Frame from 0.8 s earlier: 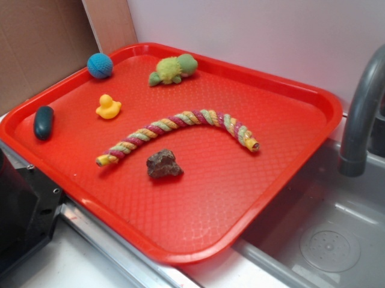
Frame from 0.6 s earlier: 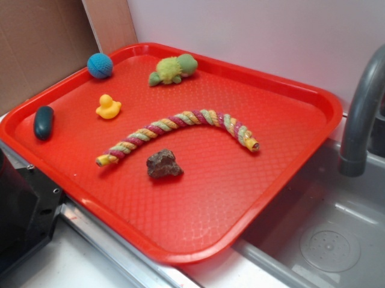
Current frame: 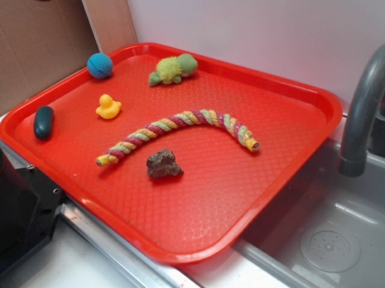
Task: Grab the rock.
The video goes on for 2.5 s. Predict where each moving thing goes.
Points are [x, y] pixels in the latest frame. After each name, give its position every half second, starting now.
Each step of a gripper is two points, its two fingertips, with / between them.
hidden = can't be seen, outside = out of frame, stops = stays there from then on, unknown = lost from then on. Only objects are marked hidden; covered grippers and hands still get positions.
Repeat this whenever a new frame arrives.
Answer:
robot's right gripper: outside [78, 11]/[118, 13] [119, 63]/[162, 77] [143, 99]/[181, 115] [156, 144]/[191, 166] [144, 166]/[176, 188]

